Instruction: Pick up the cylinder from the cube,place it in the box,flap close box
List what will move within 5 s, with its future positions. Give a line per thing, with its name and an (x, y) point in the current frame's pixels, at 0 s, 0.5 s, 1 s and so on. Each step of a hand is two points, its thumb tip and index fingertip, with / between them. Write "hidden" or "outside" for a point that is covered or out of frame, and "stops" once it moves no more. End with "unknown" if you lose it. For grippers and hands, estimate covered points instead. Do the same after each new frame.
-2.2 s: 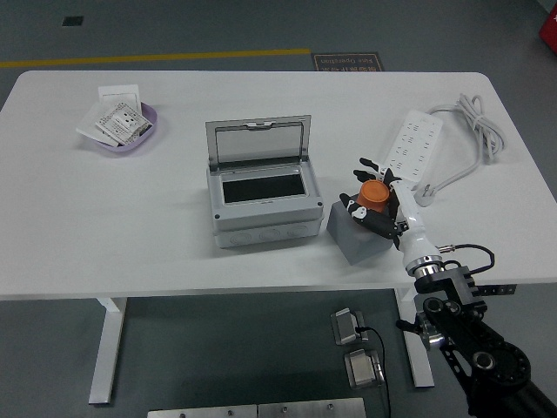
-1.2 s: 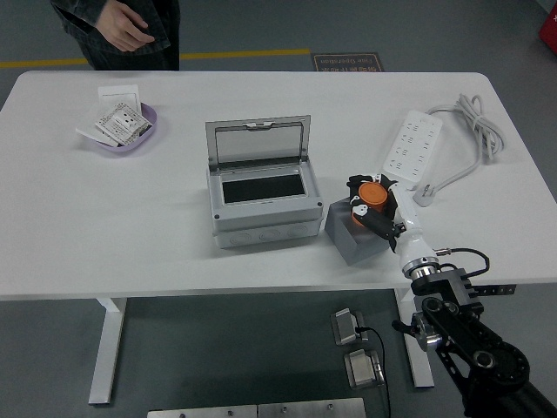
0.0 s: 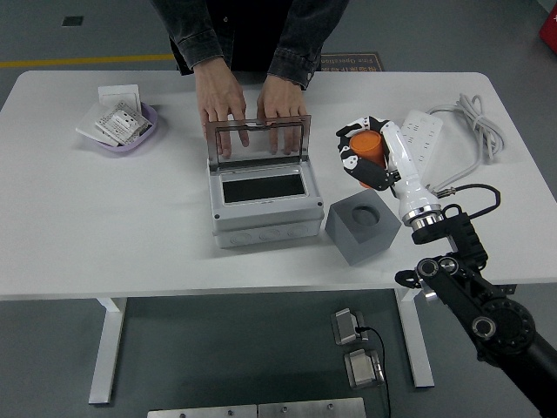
orange cylinder: (369, 159) (306, 150) (271, 159) (271, 170) (272, 169) (271, 178) (271, 187) stops
white and black robot hand: (344, 148)/(338, 134) (280, 156)/(271, 141) (248, 168)/(239, 157) (248, 179)/(239, 171) (246, 177)/(237, 163) (231, 182)/(231, 152) (219, 183)/(229, 141) (222, 155)/(237, 114) (233, 121)/(247, 90) (244, 127)/(260, 103) (240, 138)/(255, 114)
human hand on the left: (241, 120)/(246, 145) (237, 121)/(240, 148) (239, 119)/(239, 142) (239, 118)/(237, 139) (238, 118)/(237, 138) (238, 118)/(236, 138) (247, 95)/(245, 114) (284, 3)/(282, 15) outside outside outside
human hand on the right: (260, 125)/(273, 152) (262, 122)/(272, 152) (263, 118)/(272, 149) (264, 115)/(272, 148) (264, 115)/(273, 148) (265, 115)/(273, 148) (265, 115)/(272, 149) (264, 118)/(265, 154) stops

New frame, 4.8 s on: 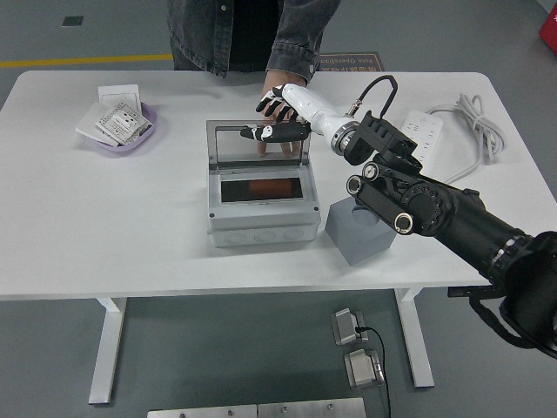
transparent hinged box lid: (259, 144) (259, 146) (259, 157) (259, 171) (259, 183) stops
white and black robot hand: (241, 132)/(257, 110) (238, 147)/(252, 121) (228, 167)/(240, 138) (221, 184)/(231, 154) (238, 182)/(249, 153) (302, 155)/(312, 130) (421, 117)/(422, 107) (517, 121)/(488, 124) (525, 112)/(494, 118) (519, 107)/(491, 115) (506, 108)/(484, 117)
human hand on the left: outside outside outside (172, 10)/(184, 24) outside (24, 28)/(9, 39) outside outside outside outside outside
human hand on the right: (262, 117)/(261, 156) (262, 117)/(262, 154) (262, 118)/(262, 153) (260, 119)/(263, 147) (257, 114)/(259, 139) outside outside outside outside outside outside

